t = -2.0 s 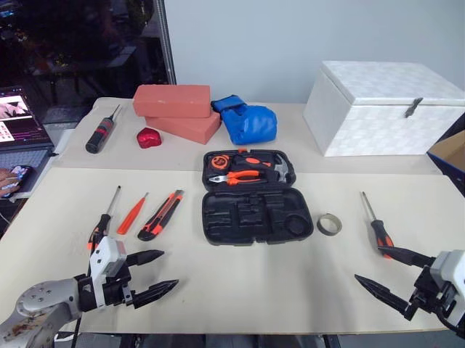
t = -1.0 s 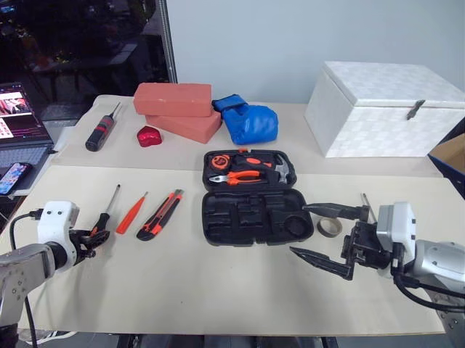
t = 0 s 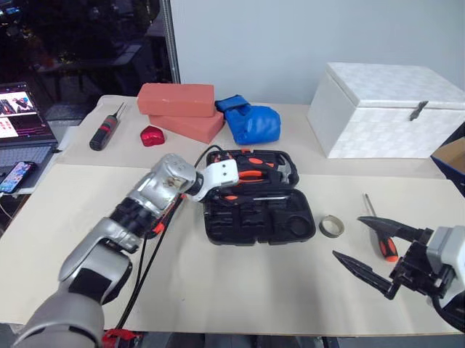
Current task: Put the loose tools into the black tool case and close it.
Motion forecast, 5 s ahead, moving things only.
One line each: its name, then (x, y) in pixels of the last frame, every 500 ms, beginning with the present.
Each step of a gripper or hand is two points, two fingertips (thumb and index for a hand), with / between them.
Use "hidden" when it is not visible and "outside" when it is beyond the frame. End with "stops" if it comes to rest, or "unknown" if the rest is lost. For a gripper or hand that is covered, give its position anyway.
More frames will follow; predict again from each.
black and orange screwdriver: (248, 199) (242, 195) (241, 196) (243, 196) (242, 195) (234, 194) (243, 197) stops
black and orange screwdriver: (382, 233) (382, 233) (382, 233) (383, 232) (382, 230) (307, 184) (265, 201) (268, 204) stops
roll of tape: (333, 226) (333, 226) (333, 226) (333, 226) (333, 226) (325, 221) (336, 228) stops
black tool case: (257, 199) (256, 196) (256, 196) (257, 196) (256, 196) (249, 195) (258, 196) stops
left gripper: (237, 196)/(237, 203) (233, 193)/(233, 199) (246, 194)/(247, 200) (256, 197)/(260, 220) (264, 197)/(269, 236) (213, 204)/(219, 236) (184, 212)/(195, 242) (183, 209)/(195, 240) (183, 209)/(194, 240) (178, 215)/(191, 243) (135, 200)/(159, 212)
right gripper: (357, 218)/(332, 251) (346, 216)/(321, 249) (364, 219)/(333, 239) (384, 230)/(358, 241) (391, 241)/(382, 244) (317, 180)/(311, 192) (282, 195)/(281, 204) (285, 199)/(284, 207) (283, 199)/(283, 203) (274, 206)/(274, 210) (279, 202)/(274, 220)
human hand: outside outside outside outside (13, 196)/(15, 185) (7, 209)/(10, 201) (16, 201)/(21, 188) (18, 201)/(23, 188) (17, 200)/(19, 187) stops

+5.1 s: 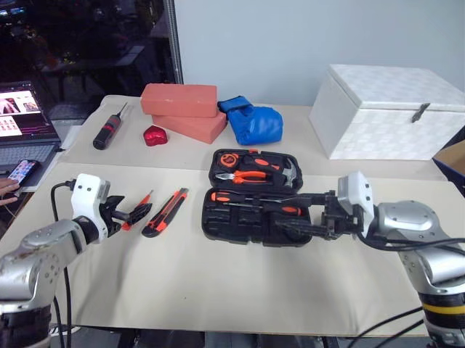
orange voltage tester: (137, 211) (137, 211) (154, 194) (235, 208) (238, 210) (235, 209) (234, 208) (234, 205) (236, 208) (238, 211) (238, 211)
left gripper: (125, 196)/(152, 204) (137, 213)/(147, 217) (147, 199)/(155, 202) (223, 204)/(224, 213) (229, 205)/(228, 213) (230, 198)/(230, 205) (238, 195)/(237, 199) (240, 203)/(239, 207) (237, 198)/(237, 202) (239, 203)/(238, 206) (240, 208)/(239, 212)
right gripper: (280, 200)/(275, 223) (277, 178)/(267, 218) (272, 166)/(261, 210) (320, 202)/(302, 241) (339, 211)/(320, 249) (339, 214)/(319, 252) (336, 214)/(317, 252) (331, 213)/(312, 251) (325, 212)/(307, 248) stops
human hand: (17, 199)/(20, 186) (31, 183)/(31, 176) (35, 174)/(35, 167) outside outside outside outside outside outside outside outside

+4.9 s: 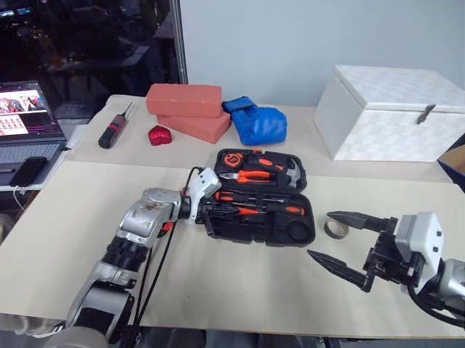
orange and black utility knife: (171, 212) hidden (168, 214) (171, 212) (186, 198) (251, 221) (248, 227) (247, 228) (249, 230) (253, 232) (254, 233)
left gripper: (239, 210)/(238, 213) (243, 202)/(242, 206) (228, 188)/(228, 192) (164, 209)/(184, 216) (180, 197)/(193, 207) (243, 212)/(242, 231) (238, 220)/(240, 234) (237, 226)/(237, 234) (247, 230)/(247, 234) (256, 217)/(255, 221) (255, 218)/(254, 222)
right gripper: (326, 214)/(307, 250) (326, 214)/(307, 250) (325, 213)/(305, 250) (318, 209)/(301, 247) (318, 212)/(304, 253) (371, 220)/(365, 266) (370, 219)/(361, 262) (363, 219)/(350, 256) (354, 215)/(337, 248) (349, 215)/(334, 249) (347, 215)/(333, 251)

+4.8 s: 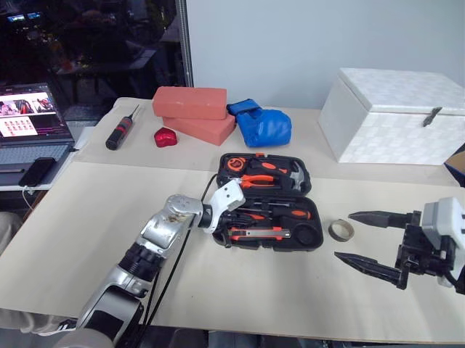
roll of tape: (340, 230) (340, 230) (340, 230) (340, 230) (339, 229) (340, 229) (340, 228) (332, 224) (314, 221) (310, 236) (304, 245)
left gripper: (256, 220)/(255, 223) (253, 216)/(252, 220) (252, 221)/(251, 224) (257, 215)/(258, 225) (254, 213)/(256, 237) (249, 213)/(253, 240) (251, 210)/(254, 237) (250, 209)/(252, 236) (239, 215)/(243, 241) (229, 215)/(233, 240) (223, 204)/(226, 224)
right gripper: (348, 216)/(334, 253) (346, 213)/(331, 248) (344, 216)/(331, 251) (343, 217)/(329, 244) (341, 225)/(334, 236) (341, 228)/(336, 234) (340, 227)/(333, 236) (331, 224)/(325, 234) (313, 225)/(309, 234) (311, 230)/(308, 249) (304, 221)/(301, 241)

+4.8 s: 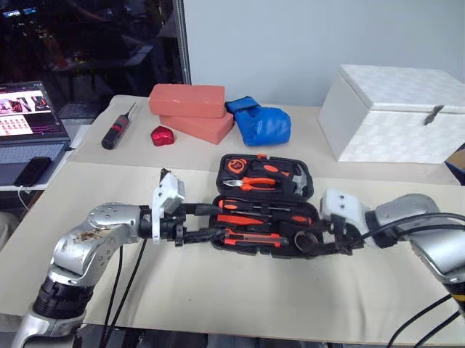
black and orange screwdriver: (251, 207) (247, 211) (244, 216) (239, 220) (235, 223) (236, 222) (233, 212) (229, 201) (230, 204) hidden hidden
black and orange screwdriver: (277, 217) (274, 224) (271, 231) (267, 239) (262, 242) (263, 240) (261, 223) (258, 211) (258, 215) hidden hidden
orange voltage tester: (242, 220) (237, 225) (233, 229) (226, 234) (221, 237) (223, 236) (224, 227) (222, 216) (222, 220) hidden hidden
orange and black utility knife: (253, 239) (247, 245) (242, 250) (233, 257) (229, 261) (232, 260) (237, 247) (236, 235) (235, 239) hidden hidden
roll of tape: (307, 241) (301, 251) (296, 262) (288, 273) (283, 276) (286, 273) (290, 249) (286, 235) (286, 242) hidden hidden
black tool case: (265, 207) (262, 212) (260, 217) (255, 223) (250, 226) (252, 224) (249, 207) (246, 191) (245, 207) (241, 226) (239, 222)
left gripper: (222, 210)/(227, 232) (223, 196)/(225, 213) (224, 181)/(224, 194) (222, 173)/(221, 183) (217, 175)/(215, 184) (217, 175)/(215, 184) (206, 168)/(205, 179) (198, 156)/(200, 164) (177, 181)/(182, 195) (162, 221)/(167, 243) (196, 228)/(196, 232)
right gripper: (307, 229)/(302, 252) (301, 210)/(299, 226) (295, 190)/(296, 200) (293, 181)/(294, 187) (311, 199)/(310, 203) (306, 198)/(305, 203) (297, 177)/(297, 183) (295, 164)/(296, 170) (313, 204)/(309, 212) (312, 254)/(305, 264) (281, 248)/(280, 252)

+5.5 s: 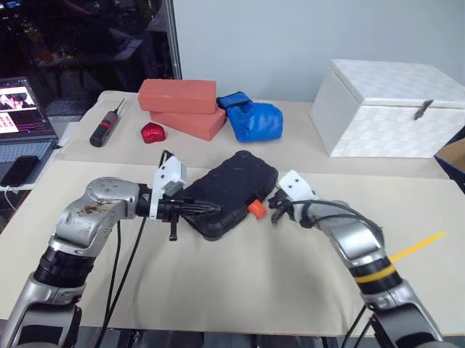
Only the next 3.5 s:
black tool case: (226, 196) (226, 196) (224, 196) (223, 196) (222, 195) (219, 194) stops
left gripper: (220, 207)/(219, 210) (220, 209)/(219, 212) (217, 211)/(216, 214) (214, 212)/(214, 215) (216, 211)/(215, 213) (213, 211)/(214, 217) (200, 217)/(205, 230) (176, 224)/(187, 247)
right gripper: (270, 199)/(268, 202) (271, 209)/(269, 212) (259, 214)/(257, 217) (251, 214)/(249, 216) (251, 210)/(249, 213) (258, 206)/(254, 213) (277, 209)/(267, 222) (308, 217)/(291, 242)

